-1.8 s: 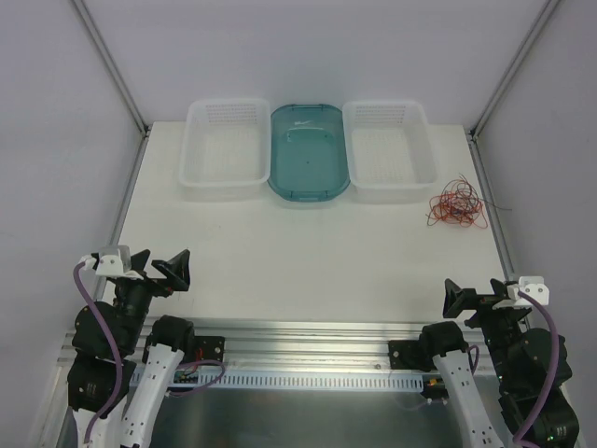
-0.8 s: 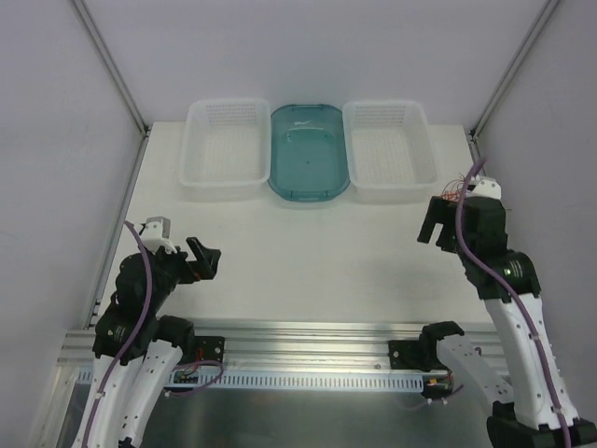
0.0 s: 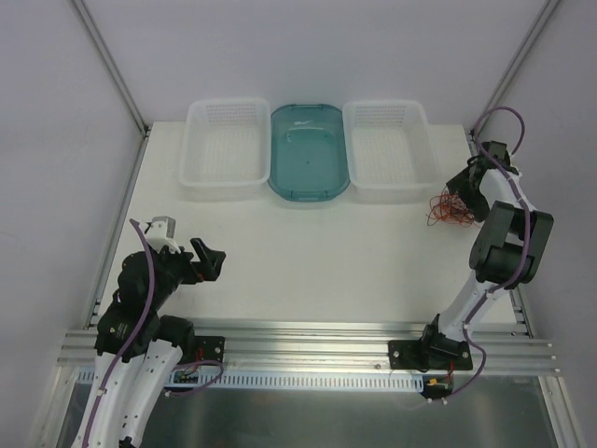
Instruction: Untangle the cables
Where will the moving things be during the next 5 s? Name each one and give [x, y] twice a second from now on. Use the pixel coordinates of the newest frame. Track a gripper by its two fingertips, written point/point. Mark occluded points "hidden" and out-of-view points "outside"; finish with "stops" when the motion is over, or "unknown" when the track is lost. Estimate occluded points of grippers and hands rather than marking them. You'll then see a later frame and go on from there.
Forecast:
tangle of red and dark cables: [457, 204] [444, 217] [369, 240] [319, 264] [314, 268] [314, 268] [318, 269] [336, 268] [354, 266] [360, 266] [360, 266]
single thin dark cable: [459, 203] [445, 216] [370, 238] [318, 261] [313, 265] [310, 266] [305, 266] [290, 265] [275, 264] [271, 261] [254, 213]
robot's left gripper: [193, 252]/[224, 252] [193, 253]/[224, 252] [208, 256]/[237, 256] [242, 268]/[265, 264] [273, 267]/[295, 264] [298, 262]/[299, 261] [273, 253]/[273, 253] [238, 249]/[238, 249] [232, 256]/[233, 255] [239, 258]/[239, 258] [238, 207]/[238, 207]
robot's right gripper: [454, 195]/[474, 217] [448, 227]/[448, 227] [376, 242]/[376, 243] [326, 266]/[326, 266] [319, 269]/[320, 269] [317, 269]/[318, 269] [324, 266]/[325, 266] [366, 258]/[367, 258] [364, 264]/[389, 261] [343, 262]/[368, 255] [346, 261]/[379, 254]

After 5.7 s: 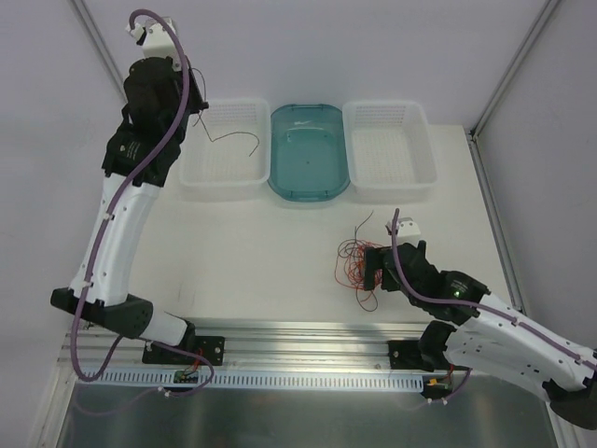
tangle of red and dark cables: [360, 266] [360, 266] [360, 266] [360, 266] [348, 267] [320, 266] [320, 266] [319, 265] [306, 261] [285, 259] [280, 262]
single thin dark cable: [220, 127] [223, 142] [232, 156] [239, 167] stops
robot's left gripper: [192, 80]/[193, 80] [206, 112]/[209, 111] [202, 141]/[234, 133] [224, 233]/[252, 227] [231, 267]/[255, 261] [250, 268]/[276, 265] [300, 253]/[330, 252] [319, 260]/[321, 260] [309, 260]/[310, 260] [271, 250]/[272, 250] [266, 240]/[267, 240]
robot's right gripper: [364, 271]/[397, 266] [371, 277]/[404, 272] [370, 279]/[404, 274] [370, 273]/[401, 270] [332, 276]/[348, 272] [314, 258]/[337, 252] [354, 270]/[377, 267] [337, 277]/[356, 274] [344, 278]/[344, 278] [394, 258]/[394, 258] [450, 248]/[450, 248]

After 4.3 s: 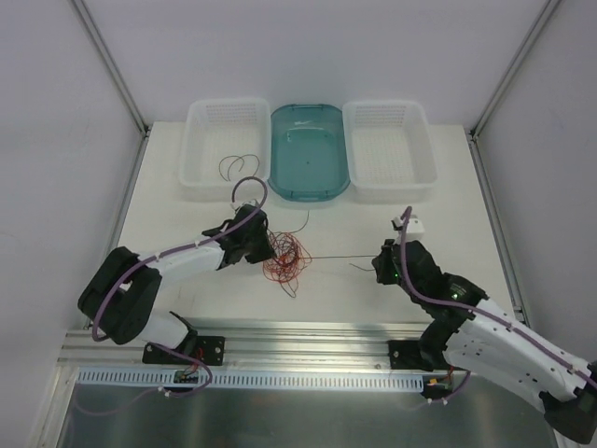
tangle of red and dark cables: [287, 258] [282, 261] [277, 264] [283, 273] [294, 284] [294, 282] [303, 270] [311, 259] [313, 249] [306, 249] [300, 258]
robot's left gripper: [274, 254]/[275, 254] [268, 244]/[269, 244] [255, 246]/[256, 245] [273, 277]/[274, 277] [283, 277]/[284, 277] [275, 268]/[284, 270] [271, 268]/[293, 269] [292, 269]/[294, 268] [266, 240]/[266, 240] [244, 249]/[245, 249] [225, 229]/[226, 229]
robot's right gripper: [375, 260]/[375, 260] [426, 252]/[426, 252] [426, 248]/[429, 248] [350, 274]/[371, 268] [304, 271]/[320, 266] [307, 272]/[307, 272] [321, 249]/[321, 249] [321, 252]/[321, 252] [363, 237]/[363, 237] [397, 240]/[397, 240] [410, 241]/[410, 241]

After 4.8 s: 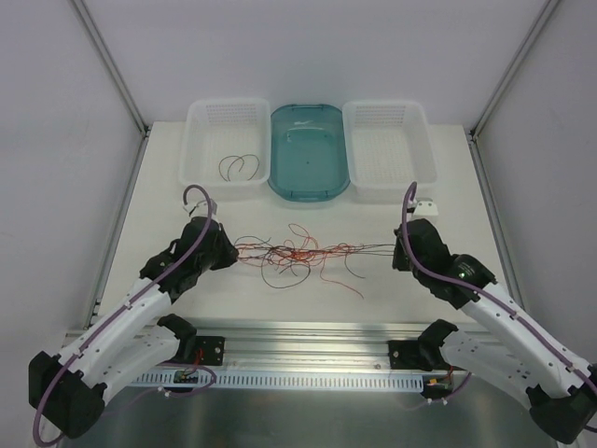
tangle of red and dark cables: [298, 256] [303, 262] [308, 269] [309, 270] [309, 270] [309, 270] [308, 270] [311, 260] [333, 240] [358, 247] [349, 274]
robot's left gripper: [235, 251]/[236, 250] [230, 221]/[231, 221] [264, 263]/[270, 262] [260, 262]/[285, 261] [274, 291]/[287, 290] [283, 292]/[291, 291] [290, 289]/[291, 289] [286, 276]/[287, 276] [246, 234]/[247, 234] [240, 232]/[241, 232] [252, 282]/[253, 282]
robot's right gripper: [398, 249]/[398, 249] [417, 227]/[419, 227] [365, 265]/[385, 262] [329, 271]/[348, 263] [322, 273]/[341, 265] [318, 271]/[337, 262] [304, 273]/[324, 262] [307, 267]/[307, 267] [348, 227]/[348, 227] [376, 236]/[392, 236] [347, 266]/[363, 261]

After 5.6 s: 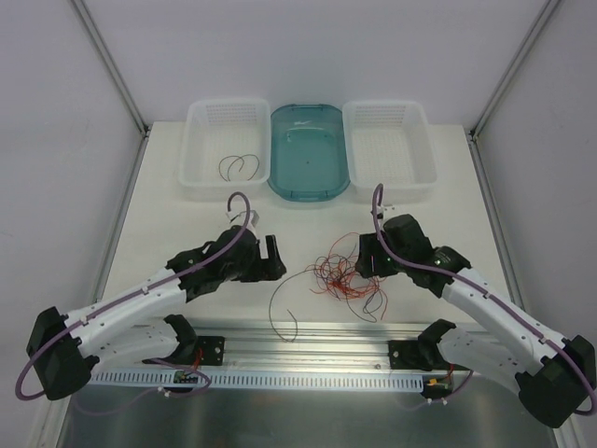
tangle of red and dark cables: [345, 278] [345, 279] [346, 280] [346, 276] [349, 239] [359, 237] [343, 254] [325, 285] stops
robot's left gripper: [258, 270]/[285, 269] [302, 276]/[322, 277] [323, 283]/[334, 282] [322, 275]/[323, 275] [279, 222]/[280, 221] [227, 217]/[228, 217] [222, 229]/[223, 229] [226, 268]/[253, 261] [293, 282]/[314, 281] [313, 286]/[321, 285] [316, 285]/[317, 285]
robot's right gripper: [357, 266]/[375, 263] [358, 275]/[375, 272] [349, 280]/[364, 277] [346, 282]/[346, 282] [393, 234]/[393, 234] [425, 238]/[425, 238] [414, 233]/[424, 233] [360, 277]/[381, 273] [341, 275]/[366, 269] [330, 280]/[352, 276] [326, 285]/[335, 283]

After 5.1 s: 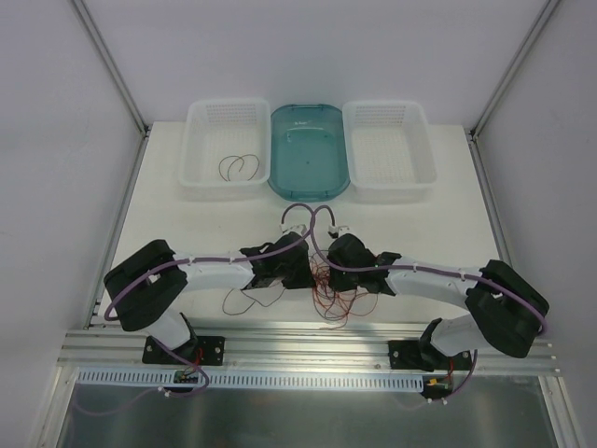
tangle of red and dark cables: [327, 287] [314, 253] [314, 258] [308, 265] [301, 271] [294, 270] [286, 256] [285, 248] [284, 250] [287, 257] [293, 261]
robot's left gripper: [315, 284]/[316, 284] [284, 246]/[285, 245] [259, 244]/[260, 244] [250, 270]/[279, 268] [275, 268]/[298, 267] [292, 267]/[295, 266] [265, 247]/[266, 247] [245, 237]/[245, 236] [247, 231]/[248, 230] [264, 240]/[265, 240] [272, 238]/[273, 238]
robot's right gripper: [330, 284]/[332, 283] [362, 242]/[362, 242] [377, 240]/[382, 240] [347, 262]/[364, 257] [330, 263]/[346, 260] [328, 271]/[337, 269] [362, 252]/[362, 252] [429, 231]/[429, 231] [444, 208]/[444, 208] [360, 261]/[378, 258] [308, 251]/[322, 247]

